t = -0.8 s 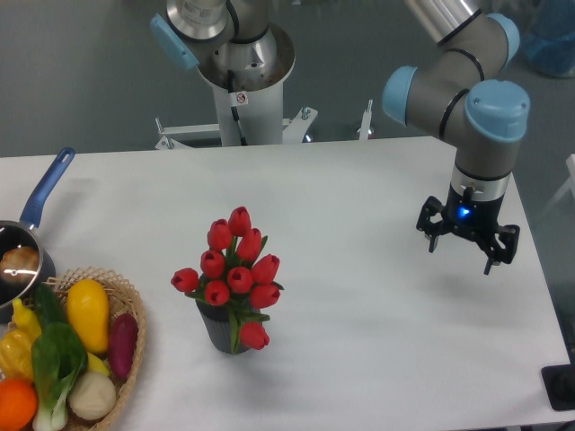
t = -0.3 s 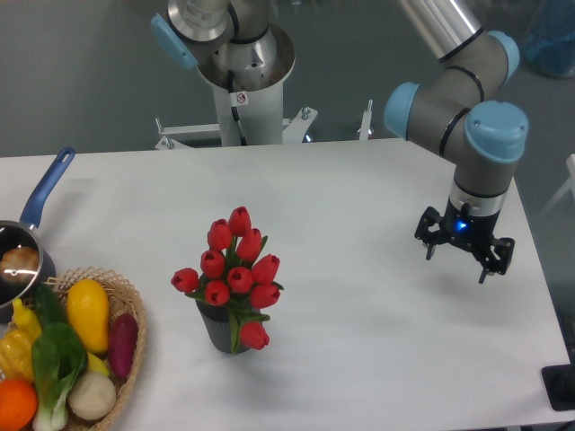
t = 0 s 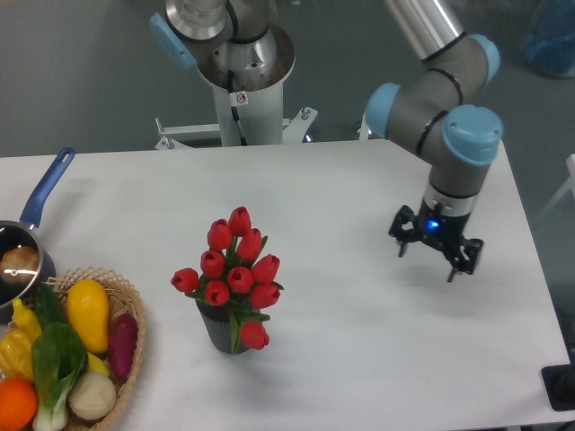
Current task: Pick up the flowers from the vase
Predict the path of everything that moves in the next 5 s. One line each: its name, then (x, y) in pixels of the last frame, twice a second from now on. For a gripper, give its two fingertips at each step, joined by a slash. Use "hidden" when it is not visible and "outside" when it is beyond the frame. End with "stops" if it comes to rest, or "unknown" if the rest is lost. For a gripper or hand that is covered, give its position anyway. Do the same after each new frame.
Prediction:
red tulip bouquet: (234, 278) (234, 278) (234, 278) (234, 278) (234, 279) (234, 281) (230, 283) (222, 282) (212, 267) (205, 243) (210, 206)
gripper: (455, 280)/(410, 257) (402, 264)/(359, 239) (367, 267)/(317, 242) (299, 281)/(254, 246) (270, 291)/(228, 251) (261, 298)/(221, 257) (241, 291)/(222, 271) (233, 280)/(230, 277) (234, 262)/(234, 262) (225, 243)/(225, 243) (235, 205)/(235, 205)

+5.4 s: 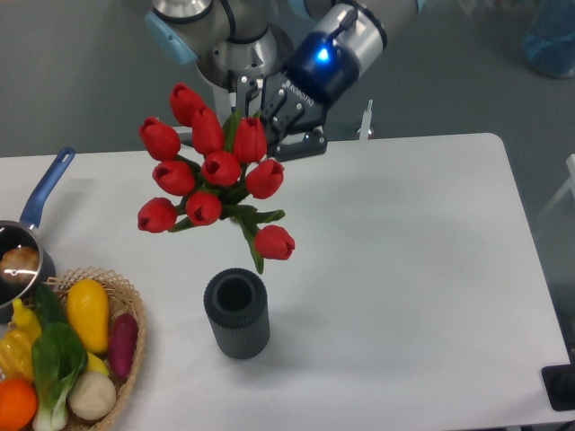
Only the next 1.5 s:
red tulip bouquet: (216, 176) (307, 170) (398, 237) (425, 257)
gripper: (231, 171)/(231, 171) (315, 155)/(315, 155) (401, 208)/(401, 208) (432, 224)/(432, 224)

